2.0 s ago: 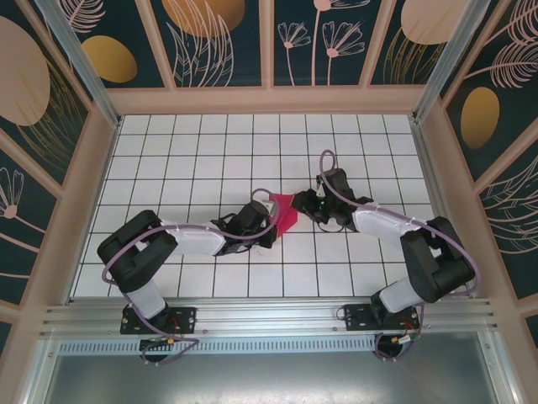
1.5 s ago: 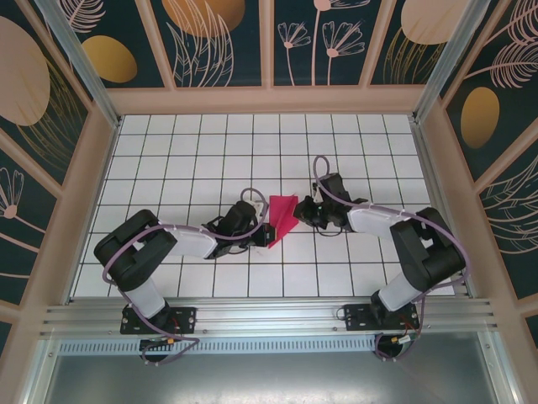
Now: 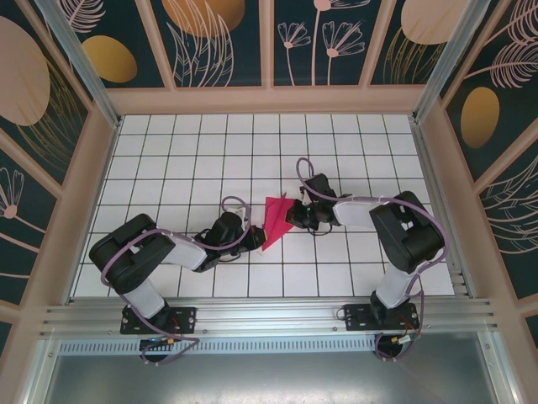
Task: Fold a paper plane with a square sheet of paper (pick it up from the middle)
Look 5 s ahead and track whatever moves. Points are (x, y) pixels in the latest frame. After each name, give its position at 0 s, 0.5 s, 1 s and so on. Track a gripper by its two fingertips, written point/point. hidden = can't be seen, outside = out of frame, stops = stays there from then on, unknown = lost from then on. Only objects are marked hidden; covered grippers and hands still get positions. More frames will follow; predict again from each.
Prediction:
robot's left gripper: (265, 235)/(266, 235) (263, 236)/(263, 236) (264, 236)/(265, 235) (265, 235)/(265, 235) (264, 235)/(265, 234) (265, 234)/(265, 234) (264, 233)/(266, 232) (262, 230)/(267, 228) (261, 226)/(262, 226) (257, 220)/(262, 218) (263, 225)/(265, 223)
robot's right gripper: (287, 220)/(288, 220) (286, 219)/(286, 219) (275, 217)/(276, 217) stops

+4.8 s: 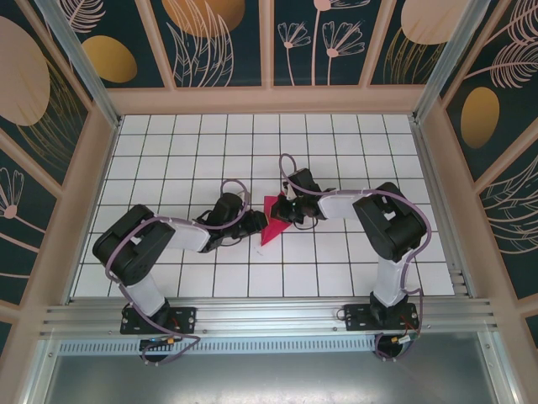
robot's right gripper: (272, 216)/(272, 216) (272, 216)/(272, 216) (271, 215)/(271, 216) (270, 213)/(272, 214) (271, 220)/(271, 220) (275, 225)/(275, 225) (271, 229)/(271, 229) (269, 230)/(269, 230) (268, 233)/(268, 233) (265, 236)/(265, 237) (264, 237)/(264, 238)

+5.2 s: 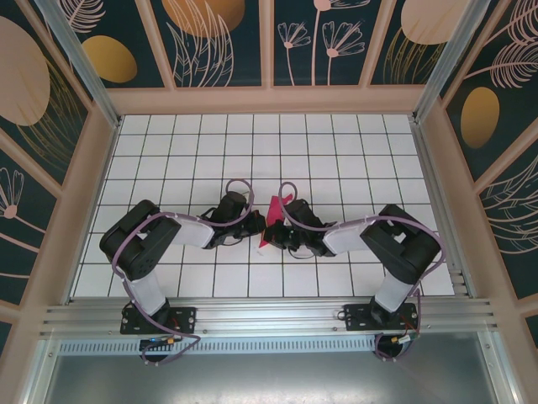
robot's right gripper: (264, 237)/(265, 237) (262, 242)/(263, 242) (260, 241)/(261, 241) (258, 242)/(259, 243) (283, 209)/(284, 209) (278, 215)/(279, 216) (272, 215)/(273, 216) (272, 222)/(272, 222) (278, 210)/(279, 211) (283, 211)/(283, 211) (286, 205)/(287, 205)

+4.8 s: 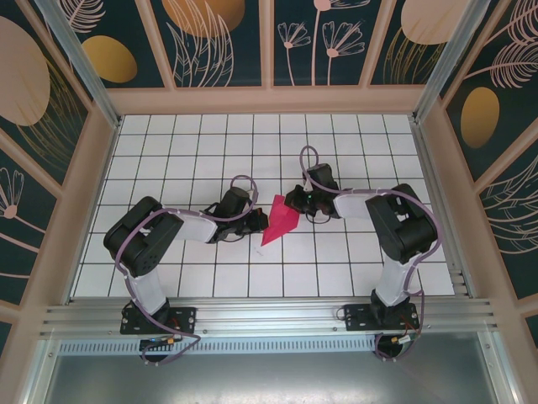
red folded paper: (282, 216) (282, 216) (282, 216) (282, 216) (282, 216) (282, 216) (282, 216) (282, 216) (287, 216) (294, 216) (300, 216)
robot's left gripper: (267, 224)/(267, 224) (267, 224)/(267, 224) (267, 224)/(267, 224) (267, 224)/(267, 224) (267, 223)/(268, 223) (267, 223)/(268, 223) (268, 223)/(268, 223) (268, 223)/(268, 223) (267, 223)/(268, 223) (252, 216)/(263, 212) (221, 212)/(234, 206)
robot's right gripper: (286, 203)/(286, 203) (290, 203)/(290, 203) (293, 198)/(293, 198) (295, 193)/(296, 194) (302, 183)/(307, 187) (293, 217)/(301, 222) (289, 214)/(296, 220) (285, 212)/(291, 218) (280, 211)/(281, 213) (293, 195)/(293, 195) (305, 197)/(305, 196)

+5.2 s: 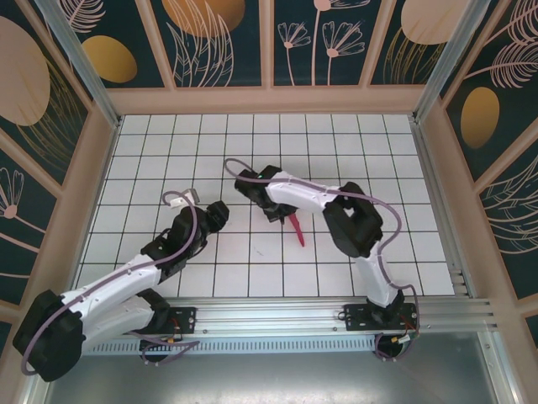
red folded paper: (293, 220) (282, 221) (272, 221) (272, 221) (272, 221) (273, 222) stops
robot's left gripper: (210, 212)/(223, 205) (202, 214)/(215, 207) (208, 221)/(221, 214) (230, 224)/(242, 219) (239, 227)/(251, 222) (241, 227)/(253, 222) (247, 229)/(259, 224) (257, 226)/(267, 221) (272, 225)/(273, 224) (273, 220)/(274, 220) (272, 220)/(273, 219)
robot's right gripper: (291, 209)/(292, 208) (266, 223)/(276, 218) (257, 216)/(271, 214) (279, 222)/(281, 222) (281, 221)/(282, 221) (279, 225)/(280, 226) (287, 228)/(288, 228) (288, 227)/(289, 227) (287, 226)/(289, 227) (290, 211)/(298, 210) (279, 237)/(284, 228)

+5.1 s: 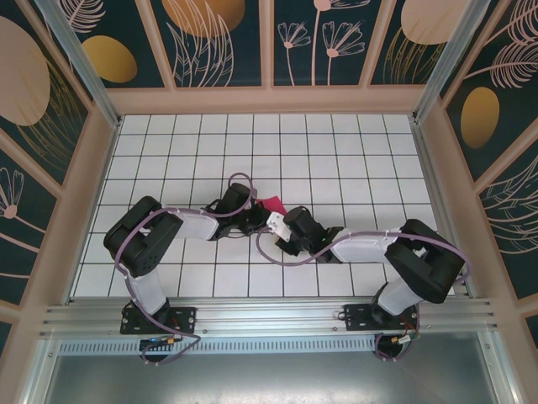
robot's left gripper: (272, 220)/(273, 220) (272, 219)/(272, 219) (267, 220)/(275, 214) (249, 215)/(262, 204) (244, 217)/(256, 210) (260, 217)/(267, 212) (266, 213)/(273, 208) (269, 208)/(276, 203) stops
robot's right gripper: (279, 238)/(285, 229) (280, 229)/(283, 224) (281, 227)/(281, 227) (272, 226)/(272, 226) (273, 224)/(273, 224) (272, 226)/(272, 226) (271, 224)/(271, 224) (274, 219)/(278, 219) (276, 226)/(281, 226) stops

